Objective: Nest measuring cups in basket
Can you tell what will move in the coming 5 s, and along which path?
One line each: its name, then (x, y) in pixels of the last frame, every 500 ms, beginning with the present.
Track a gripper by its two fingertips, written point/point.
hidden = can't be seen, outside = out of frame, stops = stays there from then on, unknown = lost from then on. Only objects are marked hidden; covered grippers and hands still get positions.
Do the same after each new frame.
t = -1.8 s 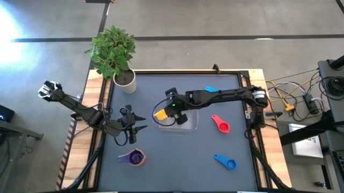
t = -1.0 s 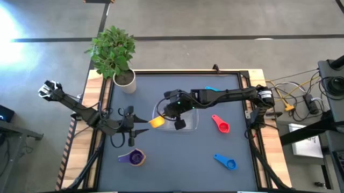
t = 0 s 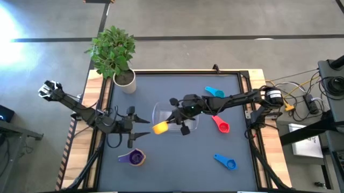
yellow measuring cup: (162, 127) (163, 127) (164, 128) (164, 129) (161, 130) (157, 131) (154, 132) (150, 133) (144, 130) hidden hidden
robot's left gripper: (150, 123)/(150, 132) (151, 124)/(150, 133) (151, 125)/(151, 134) (151, 125)/(151, 134) (152, 125)/(151, 134) (152, 127)/(151, 136) (151, 135)/(149, 140) (149, 143)/(149, 143) (146, 136)/(146, 136) (138, 149)/(138, 149) (137, 161)/(137, 161)
robot's right gripper: (164, 122)/(164, 122) (165, 122)/(165, 122) (165, 123)/(165, 123) (166, 125)/(166, 125) (164, 124)/(164, 124) (162, 125)/(162, 125) (155, 128)/(155, 128) (153, 128)/(153, 127) (164, 130)/(161, 122) (170, 128)/(168, 120) (177, 127)/(176, 118)

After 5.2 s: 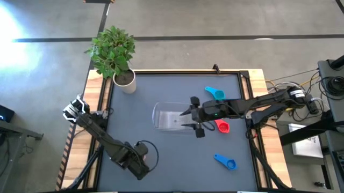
robot's left gripper: (138, 162)/(138, 162) (138, 163)/(138, 163) (138, 162)/(140, 164) (137, 159)/(142, 166) (141, 156)/(145, 162) (138, 153)/(139, 154) (140, 154)/(140, 154) (141, 155)/(141, 155) (143, 148)/(144, 149) (140, 142)/(140, 142) (144, 147)/(144, 147)
robot's right gripper: (181, 124)/(180, 115) (184, 123)/(183, 114) (184, 123)/(183, 114) (184, 122)/(183, 114) (184, 122)/(183, 113) (183, 122)/(182, 113) (182, 120)/(182, 111) (188, 112)/(189, 103) (209, 87)/(214, 81) (218, 79)/(223, 75) (218, 86)/(222, 81)

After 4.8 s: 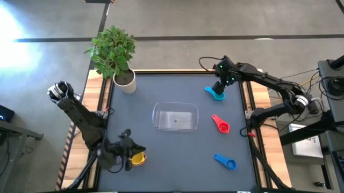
teal measuring cup: (216, 93) (215, 94) (214, 95) (211, 96) (199, 99) (186, 103) (173, 110) (166, 116) (165, 118) stops
robot's left gripper: (146, 149)/(146, 149) (142, 143)/(142, 143) (143, 146)/(143, 146) (145, 148)/(145, 148) (145, 141)/(145, 142) (146, 133)/(148, 141) (148, 131)/(151, 139) (152, 120)/(156, 129) (156, 115)/(159, 125) (160, 117)/(162, 124) (160, 119)/(161, 123)
robot's right gripper: (217, 83)/(221, 78) (221, 91)/(225, 86) (219, 92)/(223, 88) (220, 89)/(220, 89) (214, 82)/(214, 82) (196, 92)/(196, 92) (176, 103)/(176, 103) (170, 108)/(170, 108) (169, 112)/(169, 112) stops

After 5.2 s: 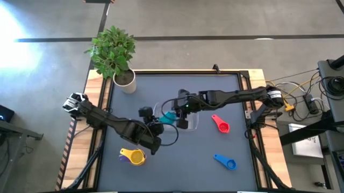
teal measuring cup: (165, 118) (153, 131) (139, 148) (134, 154) stops
red measuring cup: (221, 124) (221, 124) (221, 124) (221, 124) (221, 124) (221, 124) (221, 124) (221, 124) (221, 124) (220, 123) (214, 114)
robot's left gripper: (159, 119)/(160, 124) (146, 131)/(147, 136) (132, 148)/(132, 153) (126, 154)/(126, 159) (127, 154)/(127, 161) (127, 151)/(127, 161) (132, 150)/(131, 158) (139, 140)/(140, 144) (142, 137)/(142, 140) (143, 141)/(143, 144) (144, 142)/(144, 144)
robot's right gripper: (171, 112)/(171, 110) (175, 110)/(176, 105) (175, 111)/(175, 106) (175, 111)/(175, 106) (174, 111)/(175, 106) (190, 109)/(191, 105) (211, 113)/(212, 110) (221, 116)/(223, 113) (226, 124)/(229, 120) (225, 125)/(228, 122) (222, 119)/(223, 119)

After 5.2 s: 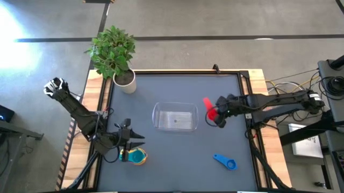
red measuring cup: (211, 110) (184, 118) (171, 127) (167, 136) (167, 138) (168, 140) (168, 140) (168, 140) stops
robot's left gripper: (145, 139)/(145, 143) (148, 123)/(149, 133) (152, 125)/(153, 136) (157, 127)/(158, 137) (164, 133)/(162, 143) (164, 135)/(162, 144) (164, 131)/(163, 140) (164, 134)/(163, 143) (166, 135)/(165, 143) (165, 137)/(164, 144) (164, 138)/(163, 143)
robot's right gripper: (216, 112)/(216, 112) (187, 114)/(187, 114) (172, 126)/(172, 126) (171, 133)/(171, 133) (172, 138)/(172, 138) stops

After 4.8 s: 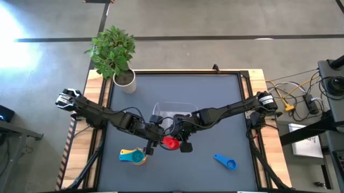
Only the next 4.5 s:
red measuring cup: (169, 142) (169, 143) (169, 144) (169, 145) (169, 145) (170, 142) (162, 146) (138, 152) hidden hidden
robot's left gripper: (165, 138)/(163, 143) (163, 139)/(162, 142) (160, 143)/(160, 143) (163, 148)/(163, 149) (165, 150)/(162, 156) (166, 149)/(163, 153) (164, 153)/(164, 153) (135, 162)/(135, 162) (135, 159)/(135, 159) (137, 158)/(137, 160)
robot's right gripper: (172, 138)/(172, 138) (173, 138)/(173, 136) (174, 138)/(173, 134) (179, 138)/(178, 134) (186, 151)/(185, 146) stops

